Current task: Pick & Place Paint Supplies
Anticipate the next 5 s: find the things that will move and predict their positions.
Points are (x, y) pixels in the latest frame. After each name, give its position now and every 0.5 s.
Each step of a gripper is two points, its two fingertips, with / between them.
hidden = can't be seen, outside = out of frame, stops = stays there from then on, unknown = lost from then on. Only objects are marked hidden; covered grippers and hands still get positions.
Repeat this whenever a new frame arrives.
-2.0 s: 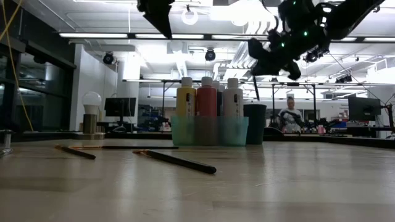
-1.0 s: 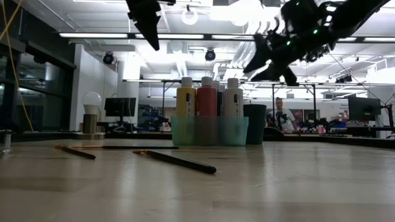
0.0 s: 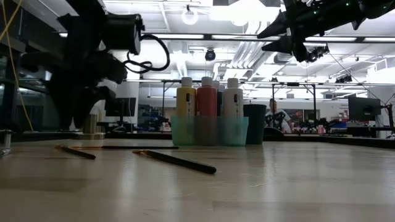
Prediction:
thin black paintbrush: (75, 152) (75, 152) (75, 152) (73, 152) (95, 128) (132, 89) (177, 43) (207, 16) (214, 11) stops
robot's left gripper: (84, 122)/(74, 120) (82, 131)/(68, 129) (75, 137)/(59, 136) (67, 146)/(54, 145) (52, 144)/(52, 144) (79, 105)/(79, 105) (166, 36)/(166, 36) (194, 6)/(194, 6) outside stops
robot's right gripper: (257, 37)/(261, 48) (257, 37)/(261, 48) (257, 37)/(261, 48) (257, 37)/(261, 48) (257, 37)/(261, 48) (257, 36)/(261, 48) (255, 21)/(256, 37) outside/(234, 17) outside/(210, 16) outside/(202, 12) (203, 2)/(203, 5)

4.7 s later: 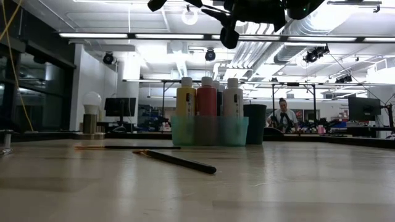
thin black paintbrush: (215, 9) (215, 8) (216, 10) (239, 41) (248, 72) (256, 86) (251, 118) stops
robot's left gripper: outside outside outside/(192, 1) (167, 4)/(167, 10) (158, 21)/(161, 24) (150, 44)/(153, 47) (131, 76)/(133, 80) (104, 112)/(102, 113) (88, 133)/(80, 131) (93, 133)/(85, 132) (87, 147)/(77, 150)
robot's right gripper: outside/(202, 9) (203, 3)/(203, 4) (204, 7)/(204, 7) (230, 25)/(230, 25) (243, 53)/(243, 53) (250, 73)/(251, 73) (246, 79)/(249, 80) (238, 71)/(245, 78) stops

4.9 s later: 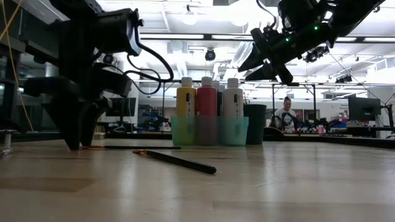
long black paintbrush with orange bristles: (129, 147) (130, 147) (131, 147) (152, 102) (193, 37) hidden hidden hidden hidden hidden (233, 11)
robot's left gripper: (90, 143)/(80, 145) (79, 152)/(74, 154) (76, 152)/(76, 152) (105, 98)/(105, 98) (160, 36)/(160, 36) outside outside outside outside outside outside
robot's right gripper: (238, 71)/(245, 78) (237, 71)/(244, 79) (237, 71)/(244, 79) (232, 54)/(236, 65) outside/(230, 18) outside/(231, 8) outside outside outside outside (218, 1)/(218, 1)

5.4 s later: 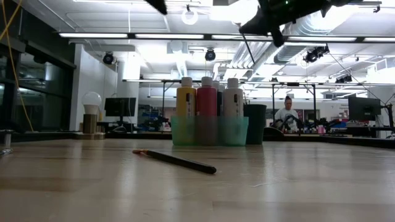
long black paintbrush with orange bristles: (246, 43) (243, 71) (247, 88) (248, 103) (249, 113) (250, 116) stops
black paintbrush with shiny ferrule: (2, 154) (2, 154) (2, 154) (2, 154) (2, 154) (2, 154) (2, 154) (2, 154) (2, 154) (17, 155) (50, 137)
robot's left gripper: (165, 2)/(166, 7) (152, 39)/(154, 42) (144, 70)/(146, 73) (146, 72)/(148, 74) (144, 72)/(146, 75) (118, 80)/(112, 77) (70, 105)/(44, 99) (43, 132)/(4, 132) (32, 146)/(0, 149) (16, 153)/(7, 154) (15, 149)/(14, 149)
robot's right gripper: (238, 29)/(238, 29) (237, 57)/(237, 57) (239, 75)/(239, 75) (243, 81)/(244, 81) (241, 84)/(244, 85) (242, 68)/(248, 71) (243, 55)/(248, 59) stops

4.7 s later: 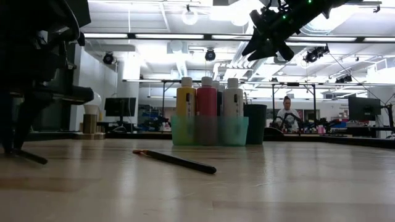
black paintbrush with shiny ferrule: (27, 155) (65, 125) (102, 94) (157, 33) (189, 17) (198, 10) (199, 11) (209, 21) (218, 32) (239, 48) (249, 75)
robot's left gripper: (13, 154)/(11, 154) (37, 137)/(37, 137) (94, 86)/(94, 86) (144, 20)/(144, 20) (176, 1)/(176, 1) outside outside outside outside outside (159, 0)/(163, 2)
robot's right gripper: (242, 55)/(247, 59) (242, 54)/(246, 59) (232, 37)/(235, 44) (227, 6)/(227, 17) outside/(206, 8) outside/(187, 6) outside/(186, 1) outside (192, 12)/(192, 13) (230, 38)/(230, 38) (240, 63)/(240, 63)

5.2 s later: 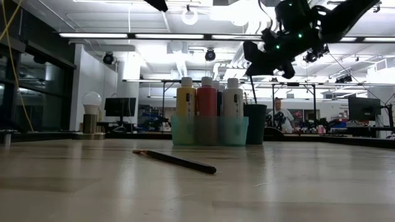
black paintbrush with shiny ferrule: (252, 86) (253, 93) (253, 118) stops
thick black paintbrush: (175, 161) (175, 161) (175, 161) (175, 161) (175, 161) (175, 161) (175, 161) (176, 160) (178, 158) (188, 139) (219, 63)
robot's left gripper: (161, 3)/(166, 4) (167, 13)/(172, 15) (168, 15)/(172, 15) (153, 62)/(147, 62) (150, 97)/(135, 98) (151, 123)/(131, 125) (147, 139)/(123, 141) (144, 144)/(128, 146) (131, 158)/(128, 159) (143, 135)/(143, 135) (187, 53)/(187, 53)
robot's right gripper: (245, 72)/(246, 72) (246, 77)/(248, 78) (240, 76)/(247, 80) (243, 67)/(249, 73) (248, 65)/(254, 71) (249, 67)/(255, 73) (250, 68)/(256, 75) (250, 68)/(255, 75) (249, 67)/(254, 75) (247, 63)/(252, 73) (242, 24)/(242, 39)

